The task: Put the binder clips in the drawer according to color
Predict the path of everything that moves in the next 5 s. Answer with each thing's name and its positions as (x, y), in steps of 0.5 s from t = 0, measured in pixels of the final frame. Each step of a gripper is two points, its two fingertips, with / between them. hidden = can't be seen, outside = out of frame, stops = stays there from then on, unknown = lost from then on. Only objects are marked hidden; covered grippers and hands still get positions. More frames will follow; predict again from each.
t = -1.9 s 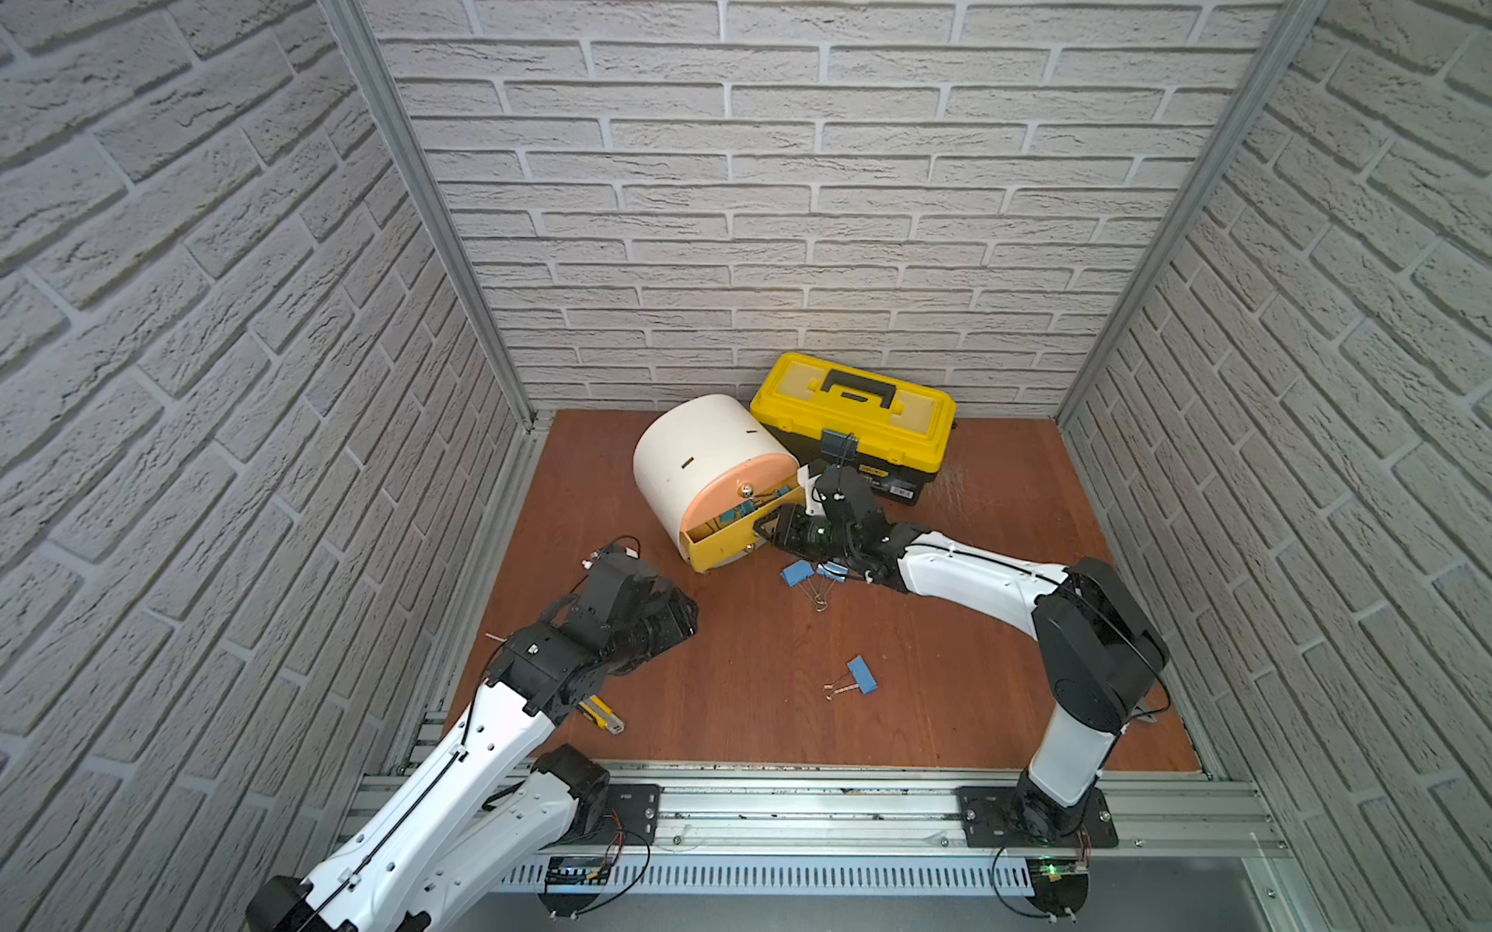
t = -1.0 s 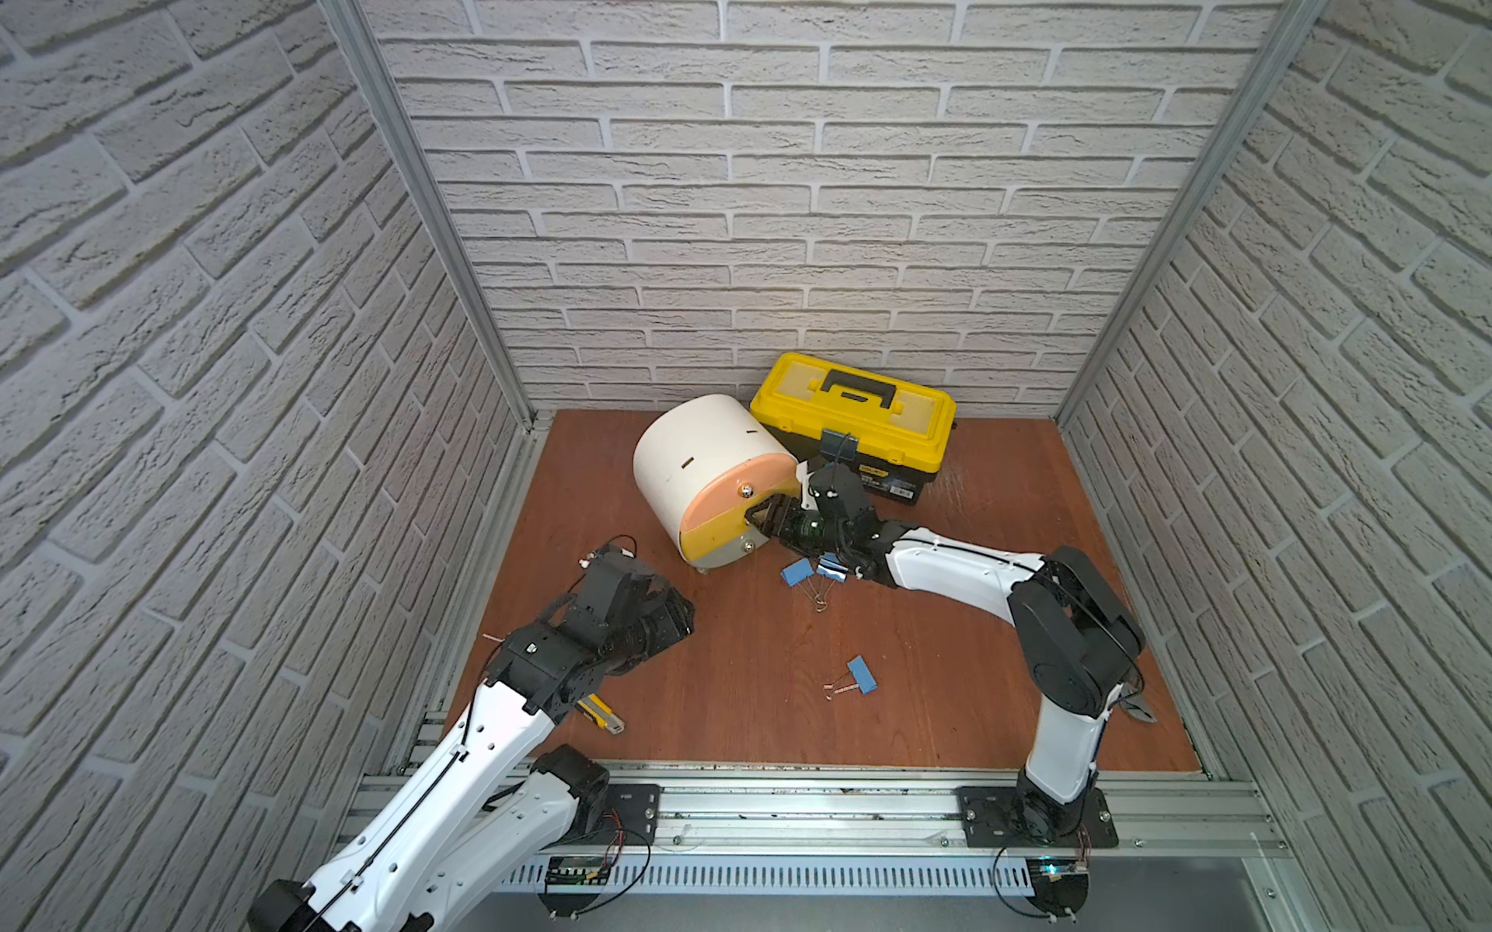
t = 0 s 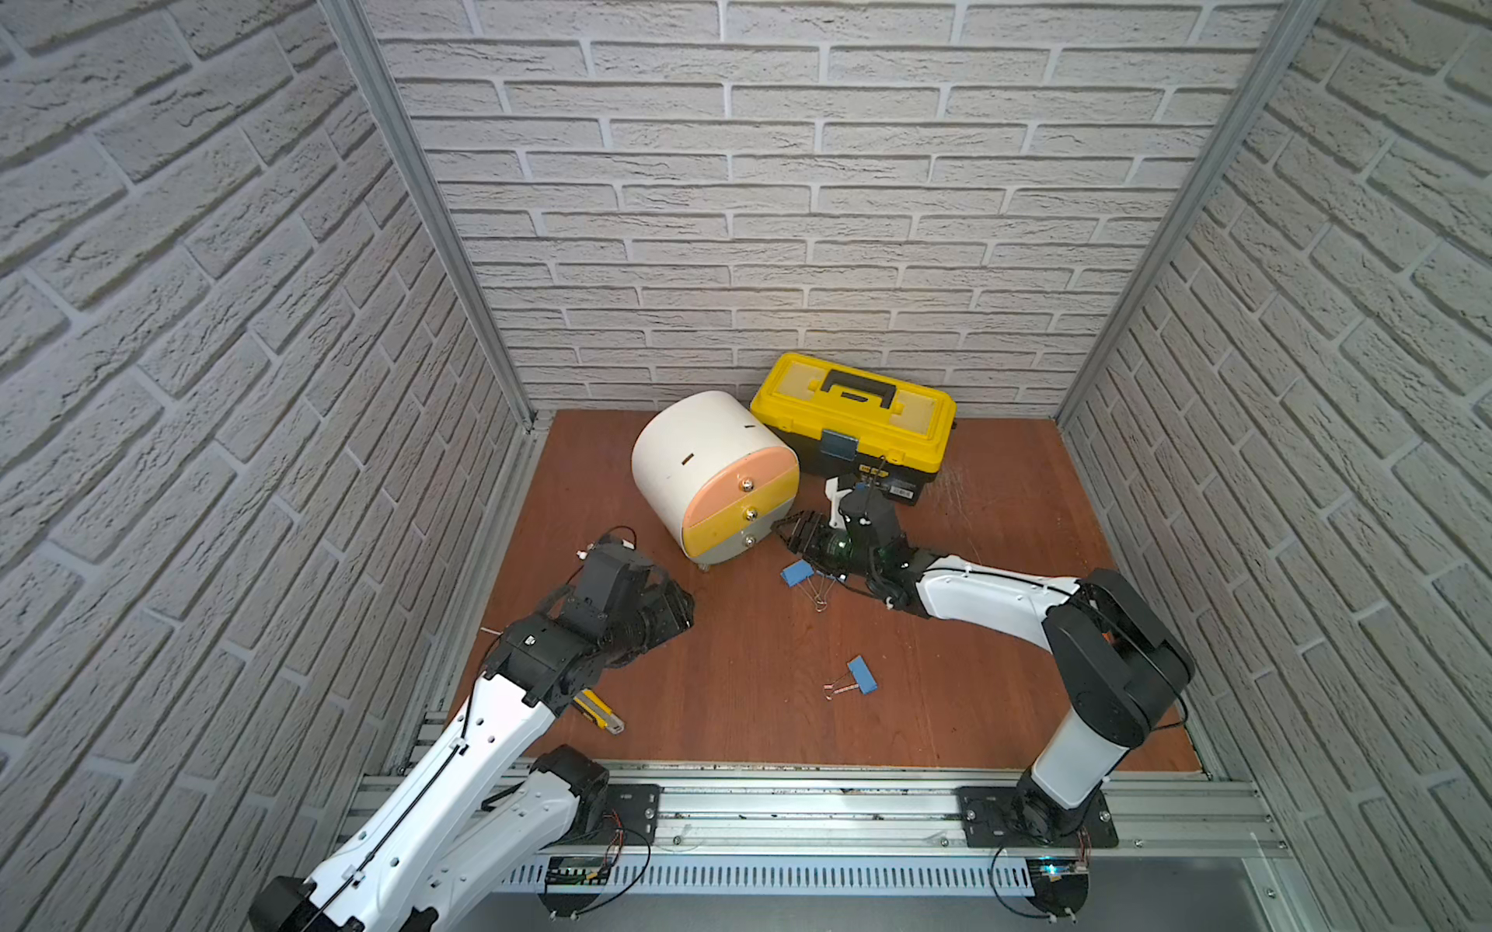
robot's left gripper: (655, 620)/(691, 600) (650, 622)/(686, 602) (648, 622)/(684, 602) (648, 623)/(684, 602) (644, 627)/(680, 606) (643, 626)/(680, 605) (644, 626)/(680, 604) (647, 620)/(683, 599) (651, 617)/(687, 596) (668, 614)/(706, 596) (714, 626)/(756, 614)
robot's right gripper: (773, 526)/(792, 540) (770, 539)/(781, 554) (750, 532)/(758, 545) (746, 539)/(752, 550) (744, 539)/(748, 547) (744, 540)/(748, 546) (756, 554)/(760, 561) (772, 572)/(776, 579) (773, 573)/(784, 588) (792, 569)/(812, 580) (861, 621)/(889, 626)

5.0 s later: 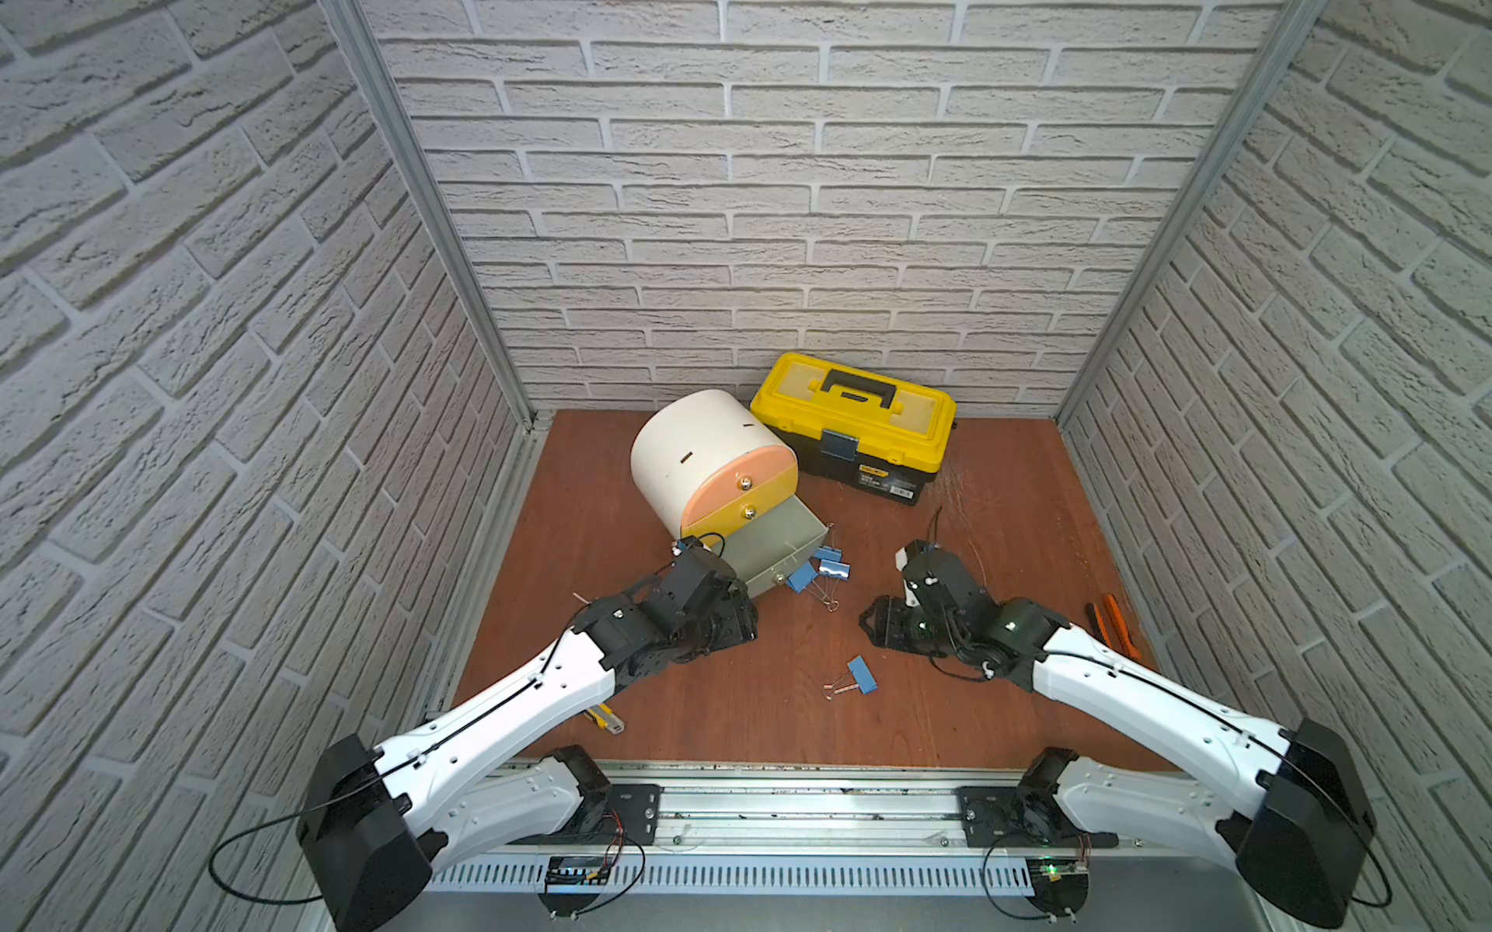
blue binder clip: (856, 678) (856, 678) (856, 678) (856, 678) (856, 678) (856, 678) (839, 648) (817, 611) (777, 575) (766, 567) (765, 564)
robot's left gripper: (714, 626)/(756, 614) (768, 623)/(813, 636) (831, 631)/(865, 670) (854, 646)/(880, 691) (856, 656)/(881, 702) (859, 662)/(879, 701) (852, 660)/(867, 688) (822, 585)/(842, 612) (768, 546)/(786, 573) (754, 533)/(769, 561) (748, 529)/(763, 559)
robot's right gripper: (861, 621)/(889, 626) (925, 646)/(958, 656) (960, 656)/(995, 667) (996, 683)/(1033, 695) (1004, 689)/(1041, 701) (1009, 691)/(1045, 704) (1009, 686)/(1044, 699) (969, 659)/(1003, 669) (935, 638)/(967, 647) (927, 635)/(960, 645) (922, 634)/(954, 643)

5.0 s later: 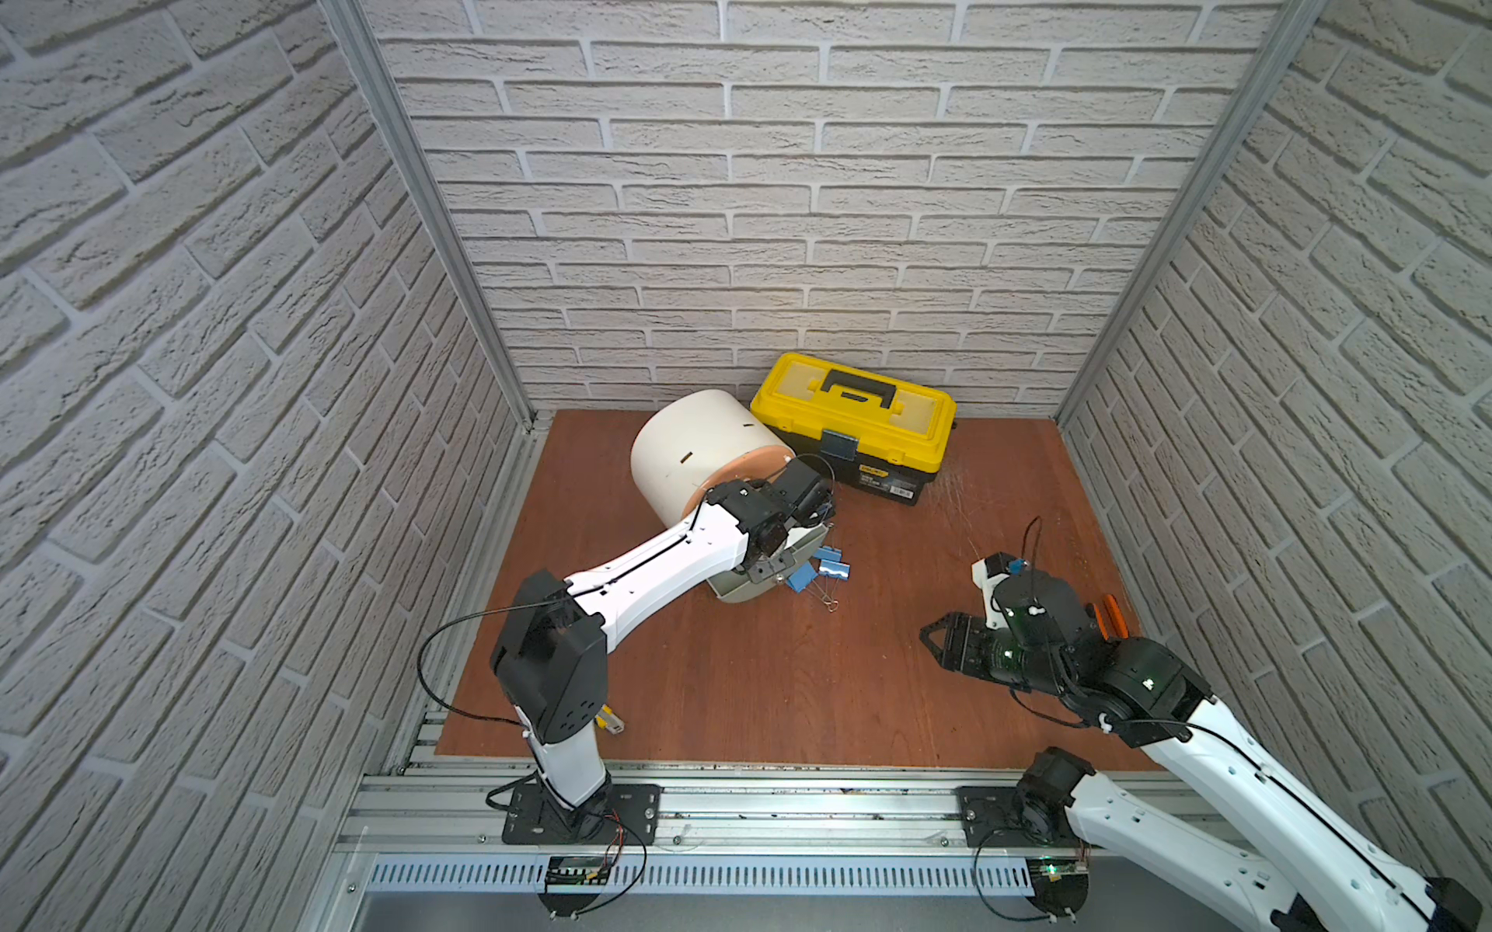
robot's left gripper: (748, 529)/(763, 559) (747, 526)/(765, 562) (772, 531)/(793, 567) (749, 551)/(789, 575) (666, 593)/(710, 583) (654, 605)/(696, 588) stops
robot's right gripper: (922, 634)/(954, 643) (922, 633)/(953, 642) (906, 624)/(937, 633) (865, 599)/(895, 604) (839, 580)/(870, 582) (825, 572)/(860, 575) (821, 565)/(855, 571) (822, 569)/(855, 577) (837, 573)/(864, 581) stops

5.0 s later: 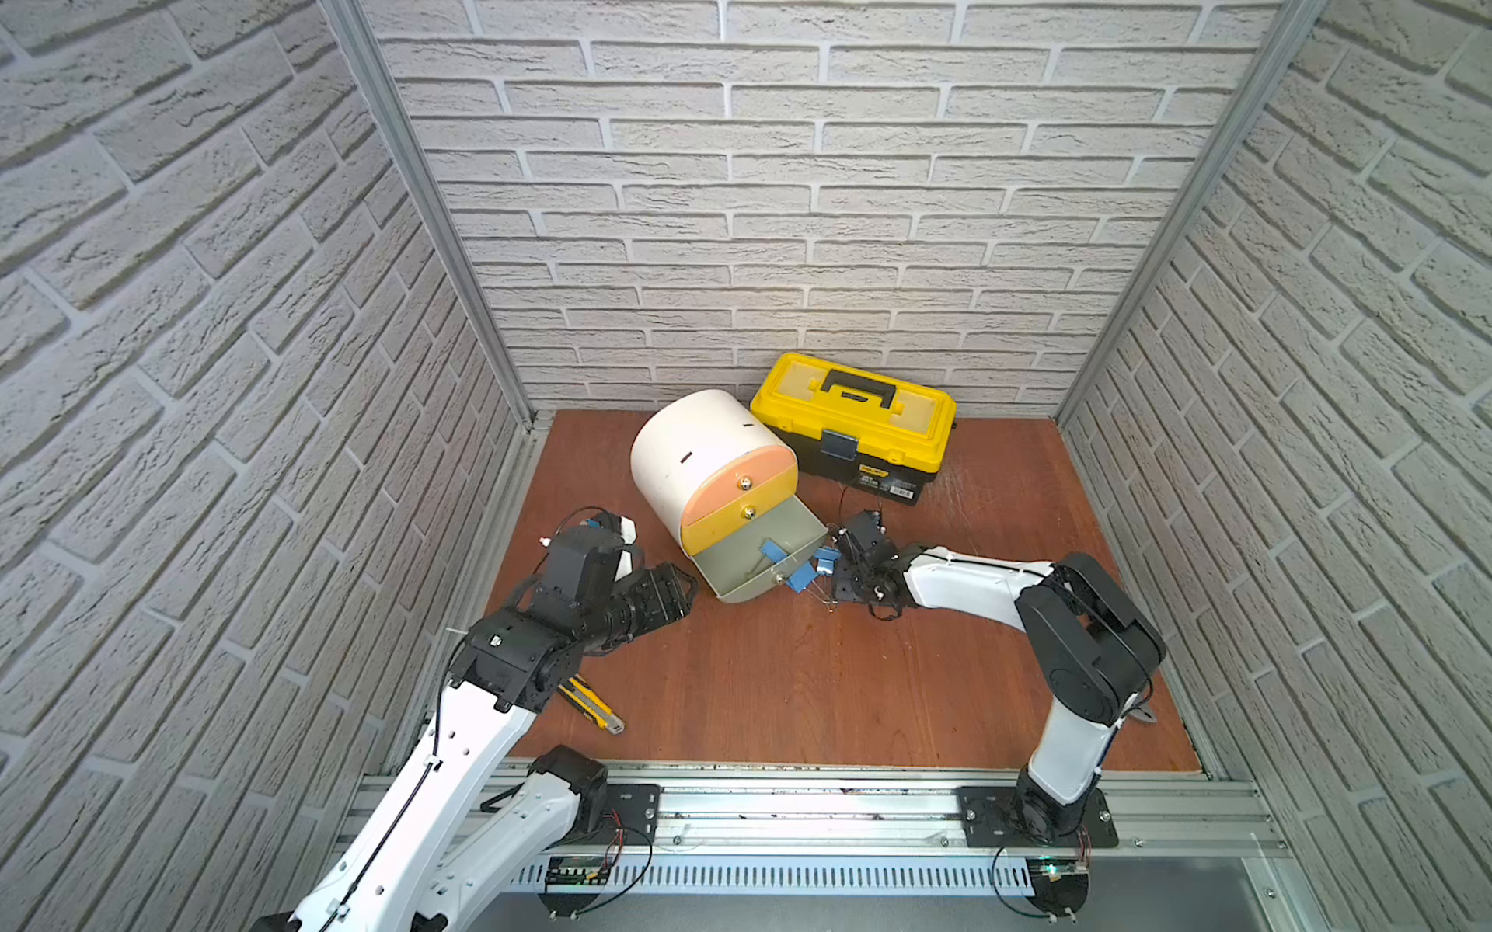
blue binder clip: (832, 569) (832, 569) (832, 569) (829, 569) (826, 569) (827, 570) (844, 583) (875, 603) (900, 603) (872, 543) (825, 520)
robot's left gripper: (656, 601)/(697, 583) (656, 602)/(696, 584) (656, 603)/(695, 585) (656, 604)/(696, 586) (656, 604)/(696, 586) (656, 604)/(696, 586) (657, 601)/(697, 583) (661, 601)/(700, 583) (664, 596)/(702, 579) (684, 588)/(722, 572) (707, 576)/(744, 559)
robot's right gripper: (837, 583)/(869, 587) (835, 587)/(867, 591) (830, 591)/(864, 594) (827, 589)/(860, 591) (823, 584)/(855, 587) (830, 589)/(854, 591) (854, 599)/(864, 600) (889, 631)/(889, 631) (908, 626)/(909, 626) (875, 559)/(876, 559) (826, 531)/(826, 531)

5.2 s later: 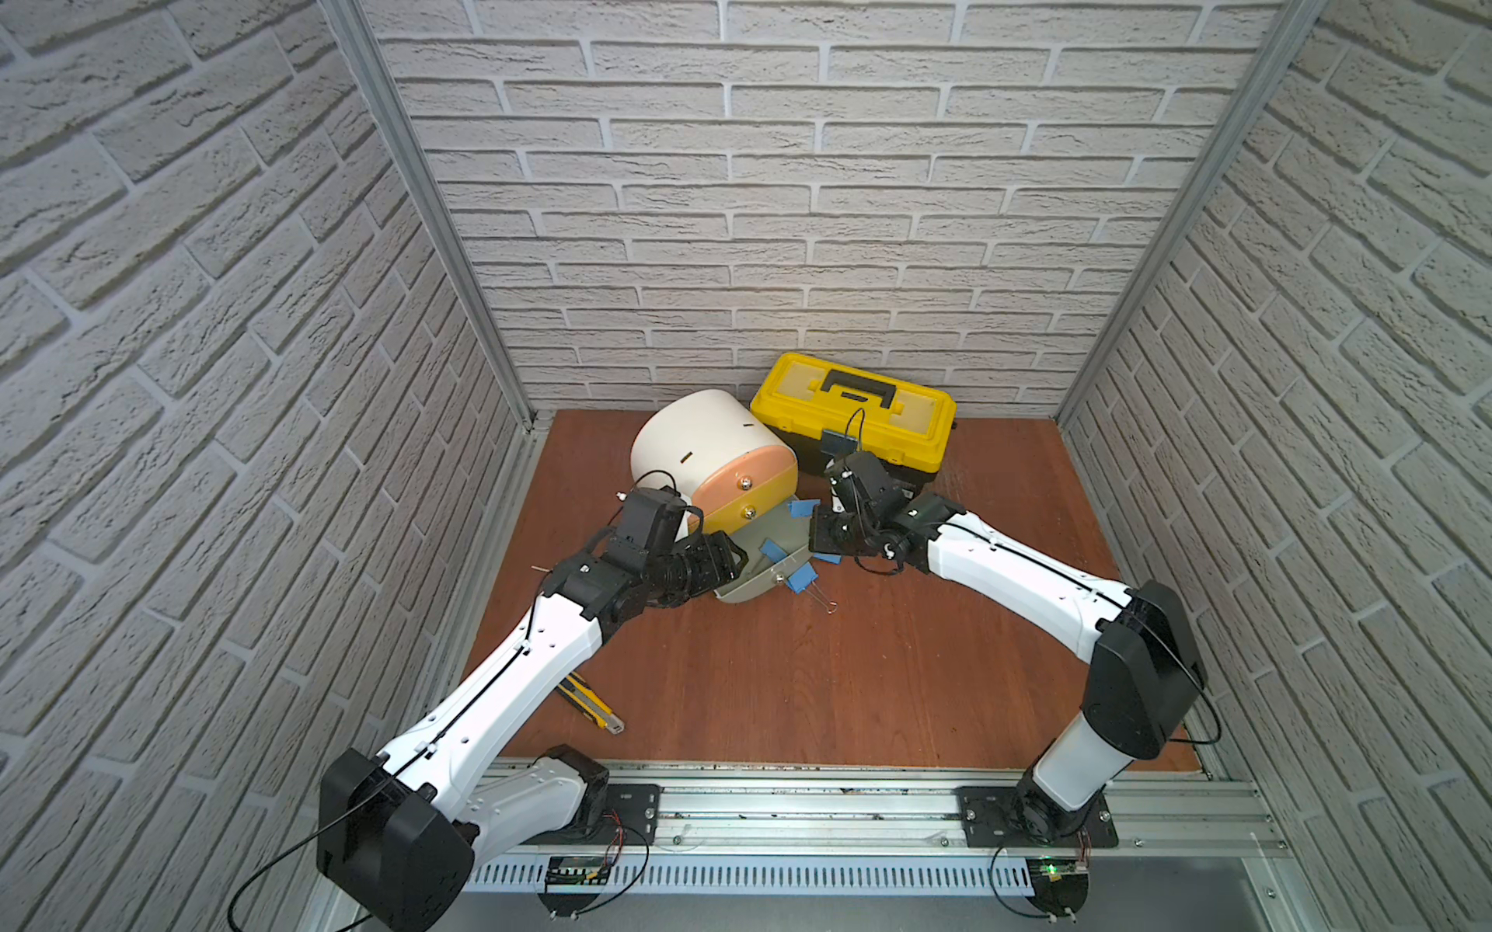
blue binder clip: (807, 510) (786, 506) (760, 543) stops
blue binder clip: (804, 580) (804, 580) (804, 580) (804, 580) (804, 580) (804, 580) (804, 580) (822, 586) (851, 596) (870, 620) (872, 629)
robot's right gripper: (813, 533)/(813, 533) (794, 529)/(795, 529) (790, 530)/(797, 531) (795, 536)/(801, 537) (824, 574)/(829, 575) (823, 599)/(827, 600) (825, 606)/(829, 606) (830, 605)/(833, 605) (860, 633)/(863, 634) (874, 641)/(890, 644) (846, 623)/(883, 616)

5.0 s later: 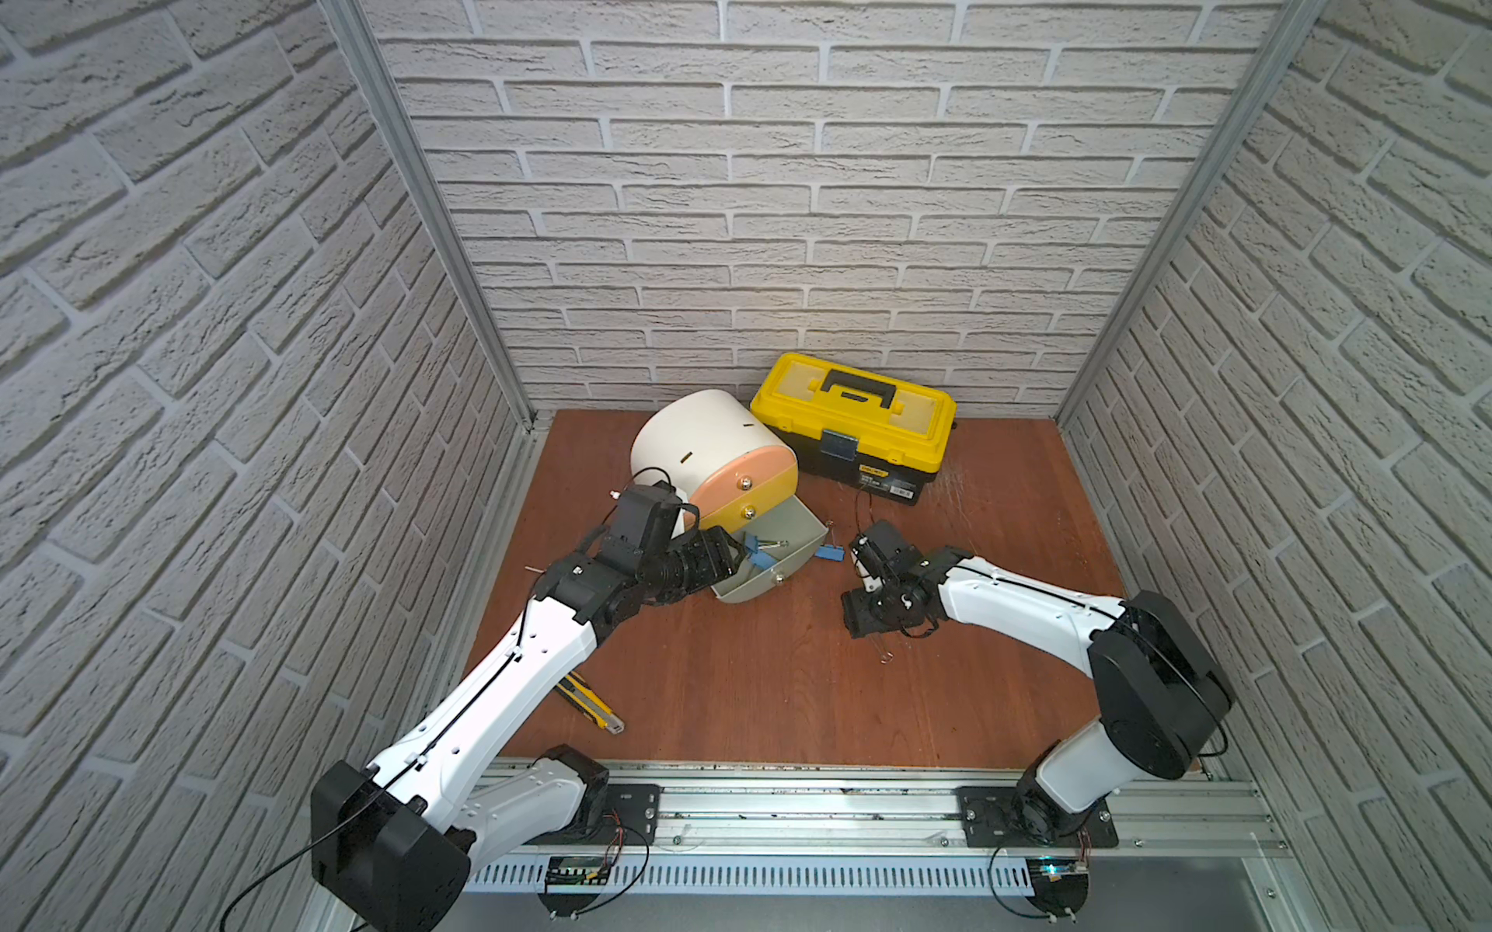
blue binder clip: (872, 629) (872, 629) (871, 616) (866, 591) (836, 553) (804, 530) (791, 523) (774, 528) (753, 545) stops
robot's left gripper: (708, 570)/(745, 552) (706, 570)/(743, 552) (706, 571)/(743, 553) (704, 568)/(741, 550) (709, 556)/(744, 536) (727, 534)/(759, 514) (738, 528)/(768, 507) (739, 530)/(768, 509) (737, 530)/(768, 510) (724, 527)/(759, 511) (704, 538)/(740, 521)
robot's right gripper: (846, 622)/(883, 615) (849, 629)/(885, 619) (854, 619)/(880, 612) (848, 575)/(875, 569) (825, 532)/(852, 533) (792, 503)/(814, 516) (784, 493)/(803, 508) (783, 495)/(806, 514) (788, 497)/(813, 514) (839, 496)/(856, 505) (842, 519)/(845, 521)

